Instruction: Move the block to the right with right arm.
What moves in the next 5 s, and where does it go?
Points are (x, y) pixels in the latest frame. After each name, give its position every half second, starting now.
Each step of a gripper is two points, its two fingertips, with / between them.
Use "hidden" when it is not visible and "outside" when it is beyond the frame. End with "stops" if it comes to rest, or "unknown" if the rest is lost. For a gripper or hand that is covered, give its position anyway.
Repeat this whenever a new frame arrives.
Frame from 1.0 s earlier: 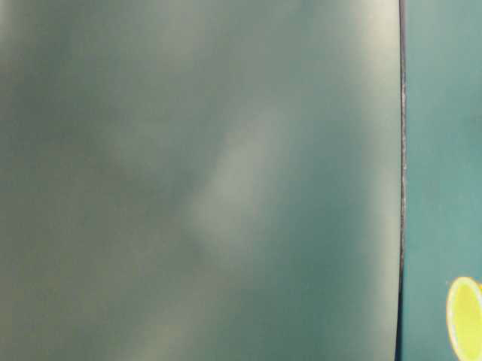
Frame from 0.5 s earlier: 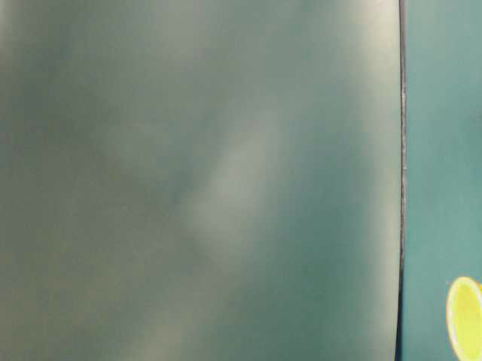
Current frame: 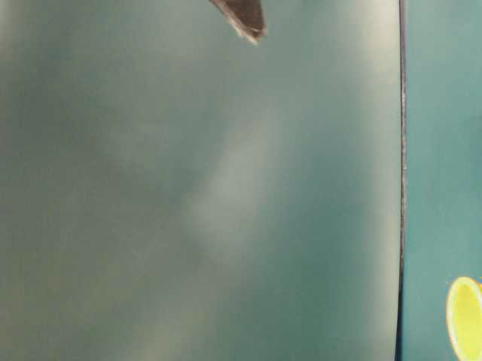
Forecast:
orange block: hidden hidden hidden hidden hidden hidden (471, 41) (422, 29) hidden hidden hidden
black robot gripper: (255, 42)/(264, 33) (349, 56)/(366, 44) (447, 57)/(476, 45) outside outside outside (457, 56)/(480, 42) (406, 43)/(429, 31) outside outside outside

